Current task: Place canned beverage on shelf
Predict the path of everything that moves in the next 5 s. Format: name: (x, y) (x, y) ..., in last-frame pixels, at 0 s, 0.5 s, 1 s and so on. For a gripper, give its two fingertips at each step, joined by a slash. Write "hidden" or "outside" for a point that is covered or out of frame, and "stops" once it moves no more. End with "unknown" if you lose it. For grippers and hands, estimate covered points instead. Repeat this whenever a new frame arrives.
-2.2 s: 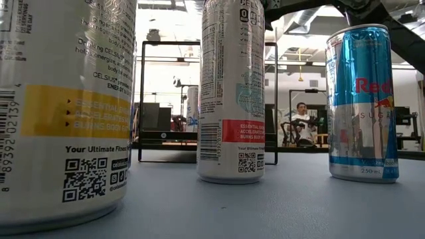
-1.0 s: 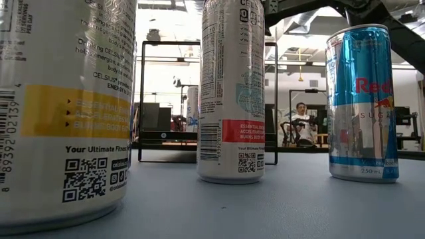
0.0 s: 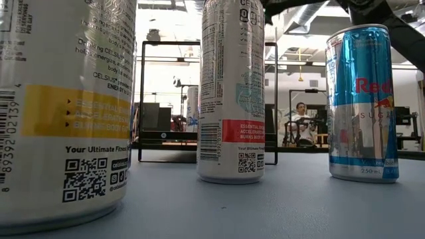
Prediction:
robot's right gripper: (227, 79)/(227, 79) (240, 58)/(240, 58) (237, 87)/(237, 87) (232, 88)/(232, 88) (229, 85)/(229, 85) (229, 88)/(229, 88) (234, 98)/(234, 98) (236, 99)/(236, 99) (233, 97)/(233, 97) (229, 81)/(229, 81) (265, 15)/(265, 15)

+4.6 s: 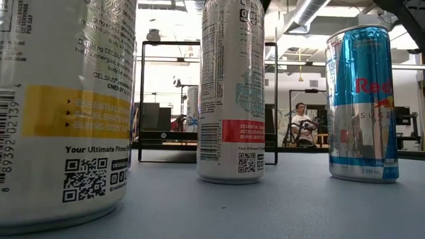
white Celsius can with red band: (232, 88) (232, 88) (232, 88) (232, 88) (232, 88) (231, 88) (236, 88) (251, 86) (282, 78) (284, 0) hidden
robot's right gripper: (232, 69)/(232, 69) outside outside outside outside/(246, 21) (208, 17)/(234, 58) (223, 55)/(245, 76) (241, 47)/(256, 68) (276, 36)/(272, 54) outside outside

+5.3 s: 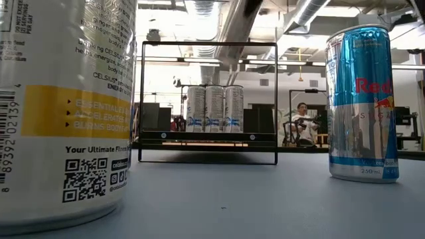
robot's left gripper: outside outside outside outside outside outside outside outside outside (225, 7)/outside (230, 43)/(225, 34)
robot's right gripper: (244, 15)/(235, 14) (230, 69)/(221, 68) (234, 82)/(221, 82) (236, 84)/(222, 84) (232, 82)/(220, 83) (230, 82)/(219, 83) (231, 82)/(217, 83) (227, 62)/(216, 62) outside outside outside

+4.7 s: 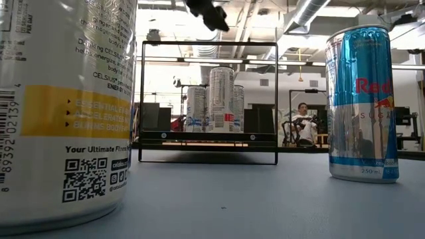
white Celsius can with red band: (221, 100) (221, 100) (221, 100) (221, 100) (221, 100) (221, 100) (221, 100) (220, 100) (216, 101) (212, 103) (205, 97)
robot's left gripper: (229, 26)/(223, 16) (233, 51)/(229, 41) (237, 45)/(230, 36) (233, 58)/(224, 53) (234, 64)/(224, 59) (232, 67)/(221, 61) (231, 71)/(221, 66) (227, 79)/(217, 74) (223, 81)/(223, 77) (209, 84)/(218, 82) (207, 81)/(215, 79)

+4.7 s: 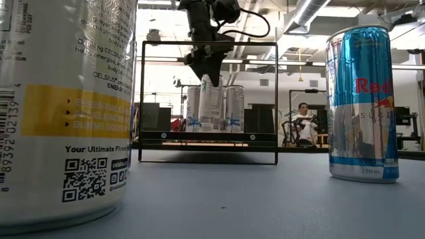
white Celsius can with red band: (211, 103) (202, 94) (194, 84) (186, 82) (182, 88) (183, 88) (183, 94) (184, 99) (185, 102) (191, 100) (191, 101)
robot's left gripper: (207, 84)/(216, 82) (206, 67)/(213, 63) (203, 60)/(205, 53) (184, 61)/(187, 57) (178, 68)/(187, 66) (178, 67)/(189, 64) (177, 77)/(189, 73) (174, 79)/(183, 76) (185, 78)/(193, 76) (189, 77)/(197, 75) (192, 82)/(199, 80)

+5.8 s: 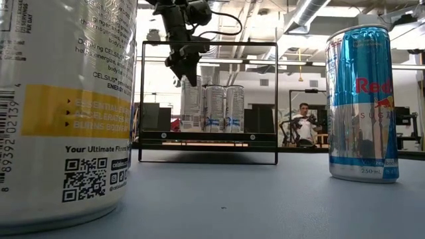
robot's left gripper: (190, 83)/(197, 81) (191, 87)/(197, 85) (189, 87)/(195, 85) (186, 84)/(192, 83) (175, 59)/(180, 56) outside outside outside (47, 11)/outside (36, 47)/outside (52, 46)/outside
robot's right gripper: outside outside outside outside outside outside outside outside outside/(269, 0) stops

